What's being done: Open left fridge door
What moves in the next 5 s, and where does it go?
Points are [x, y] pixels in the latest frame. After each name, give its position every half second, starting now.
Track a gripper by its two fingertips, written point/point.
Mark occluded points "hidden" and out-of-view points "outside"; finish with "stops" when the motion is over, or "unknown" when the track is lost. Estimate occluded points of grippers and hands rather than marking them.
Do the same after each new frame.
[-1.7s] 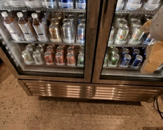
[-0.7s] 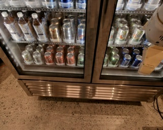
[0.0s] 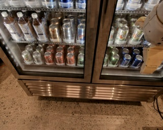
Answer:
yellow two-finger gripper: [136, 24]/[141, 73] [126, 24]/[134, 71] [116, 23]/[126, 70] [116, 25]/[125, 71] [115, 30]/[122, 73] [115, 33]/[123, 74] [118, 33]/[126, 74] [121, 33]/[129, 74] [121, 30]/[130, 70] [122, 23]/[130, 62] [125, 10]/[132, 50]

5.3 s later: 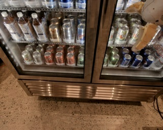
yellow two-finger gripper: [126, 11]/[132, 50] [125, 13]/[131, 51] [125, 15]/[131, 52] [121, 15]/[129, 52] [112, 15]/[121, 51] [105, 16]/[115, 52] [105, 17]/[116, 52] [105, 17]/[116, 54] [103, 16]/[115, 53] [103, 15]/[115, 52] [103, 12]/[114, 49]

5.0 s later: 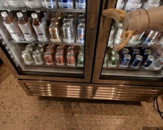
steel-framed glass fridge door: [50, 39] [50, 39] [50, 39] [50, 39] [50, 39] [51, 39] [51, 39] [54, 39] stops
yellow two-finger gripper: [103, 12]/[114, 49] [103, 11]/[114, 48] [105, 7]/[115, 45] [106, 5]/[117, 43] [104, 8]/[116, 43] [105, 10]/[118, 39] [104, 11]/[117, 39] [103, 12]/[113, 39] [102, 12]/[111, 39] [103, 12]/[112, 41] [103, 12]/[116, 43]

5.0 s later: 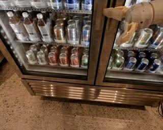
steel-framed glass fridge door: [55, 39] [55, 39] [55, 39] [55, 39] [55, 39] [67, 38] [79, 38] [79, 38] [79, 38] [79, 38] [87, 38]
yellow two-finger gripper: [103, 12]/[116, 43] [118, 10]/[128, 42] [133, 7]/[139, 42] [131, 13]/[138, 48] [129, 18]/[136, 54] [128, 22]/[135, 57] [130, 21]/[136, 56] [134, 19]/[138, 55] [139, 15]/[142, 52] [138, 15]/[141, 51] [142, 14]/[139, 50]

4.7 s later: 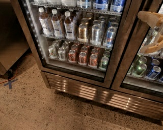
steel-framed glass fridge door: [79, 38] [91, 38] [95, 39] [95, 39] [95, 39] [95, 39] [94, 38] [91, 38] [78, 41] [39, 42] [25, 39]
yellow two-finger gripper: [138, 15]/[140, 51] [144, 14]/[138, 49] [146, 13]/[136, 44] [146, 13]/[134, 37] [146, 13]/[133, 31] [146, 13]/[135, 27] [141, 17]/[135, 27] [134, 23]/[133, 28] [132, 25]/[132, 28] stops

